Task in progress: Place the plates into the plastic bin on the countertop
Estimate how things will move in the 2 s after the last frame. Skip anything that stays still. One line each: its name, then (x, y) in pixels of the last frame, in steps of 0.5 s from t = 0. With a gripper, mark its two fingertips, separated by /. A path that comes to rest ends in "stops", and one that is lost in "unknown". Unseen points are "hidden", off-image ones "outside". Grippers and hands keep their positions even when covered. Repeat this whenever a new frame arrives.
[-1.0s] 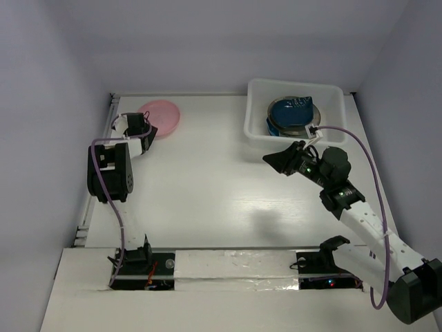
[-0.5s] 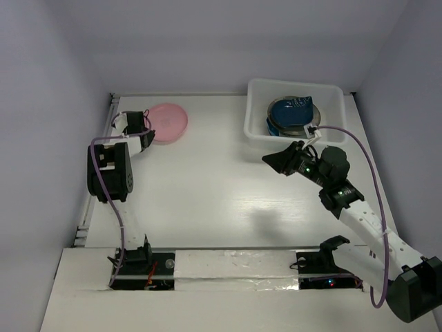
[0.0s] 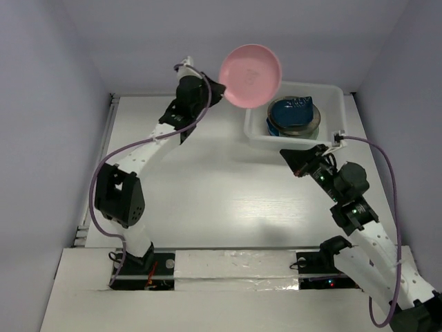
pink plate: (250, 76) (289, 96) (298, 111) stops
robot's left gripper: (222, 86)/(223, 85) (270, 94)/(272, 94) (272, 107)/(277, 106) (266, 110)/(278, 105) (217, 96)/(241, 93)
robot's right gripper: (281, 149)/(281, 149) (297, 147)/(297, 147) (295, 147)/(295, 147) (298, 147)/(300, 147) (318, 145)/(333, 147)

